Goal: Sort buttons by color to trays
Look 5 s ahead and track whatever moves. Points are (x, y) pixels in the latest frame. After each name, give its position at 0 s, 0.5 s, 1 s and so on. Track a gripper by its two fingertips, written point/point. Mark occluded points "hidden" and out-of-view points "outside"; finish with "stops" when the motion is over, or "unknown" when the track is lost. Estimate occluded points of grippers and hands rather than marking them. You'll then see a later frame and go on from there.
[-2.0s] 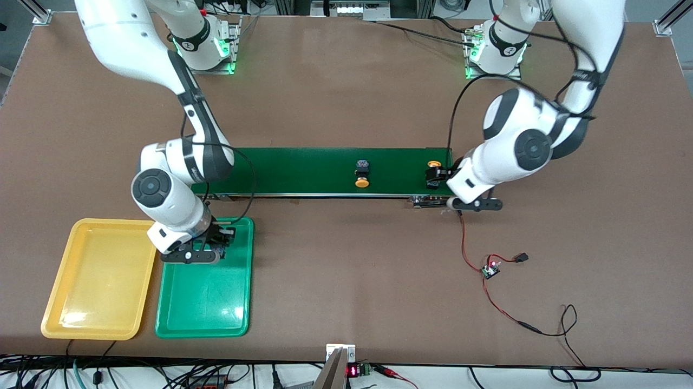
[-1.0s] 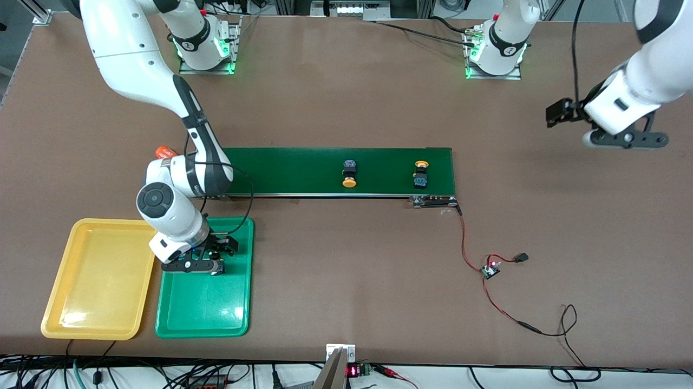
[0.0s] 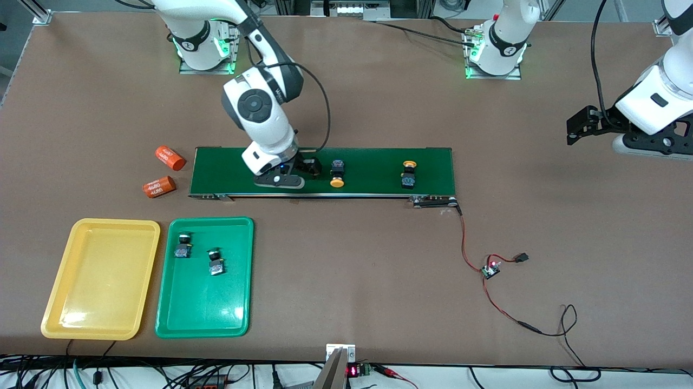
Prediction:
yellow push button: (337, 174) (330, 174) (324, 174) (317, 174) hidden hidden (144, 229) (102, 242) (104, 248) stops
yellow push button: (408, 174) (403, 174) (396, 174) (389, 174) (383, 174) (376, 174) (368, 174) (362, 174) (356, 174) (348, 174) (342, 174)
robot's left gripper: (570, 141)/(614, 146) (585, 140)/(630, 143) (584, 135)/(629, 138) (582, 130)/(627, 134) (578, 129)/(624, 133) stops
robot's right gripper: (283, 175)/(312, 177) (293, 169)/(322, 171) (296, 167)/(325, 168) (302, 168)/(324, 169) (304, 175)/(317, 176) (234, 206)/(249, 206) (141, 224)/(155, 223) (98, 237)/(112, 235) (89, 245)/(109, 242) (85, 245)/(117, 238) (145, 205)/(177, 204)

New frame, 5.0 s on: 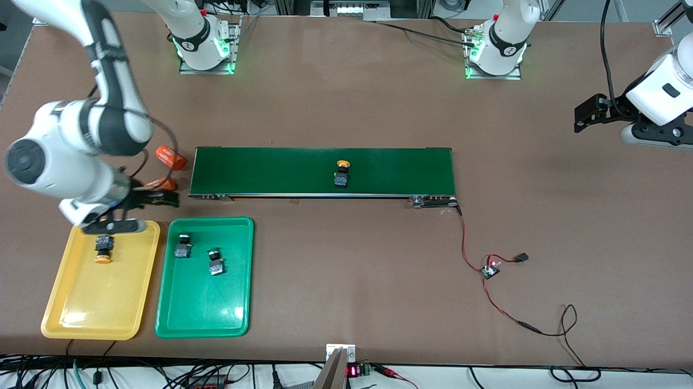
yellow push button: (342, 174) (336, 174) (328, 174) (323, 173) hidden hidden (224, 204) (146, 217) (116, 231) (113, 238) (117, 241)
robot's right gripper: (144, 206)/(176, 204) (227, 182)/(259, 184) (280, 179)/(311, 182) (293, 177)/(322, 180) (298, 178)/(325, 180) (303, 185)/(315, 186) (234, 211)/(247, 212) (136, 226)/(150, 225) (105, 244)/(119, 242) (110, 247)/(123, 244) (101, 250)/(131, 245)

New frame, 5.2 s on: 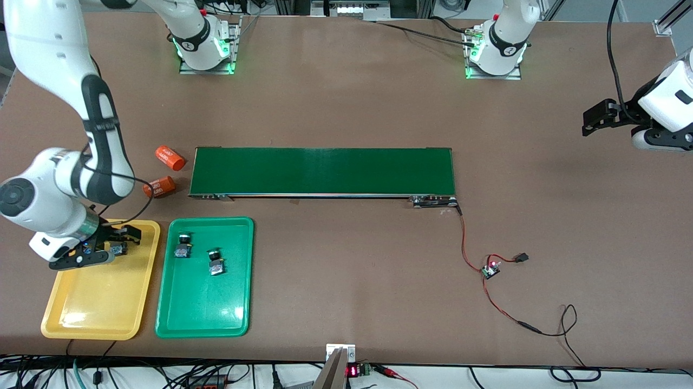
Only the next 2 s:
robot's right gripper: (103, 247)/(136, 242) (66, 187)/(106, 182) (62, 140)/(104, 137) (63, 135)/(104, 132) (65, 134)/(107, 131)

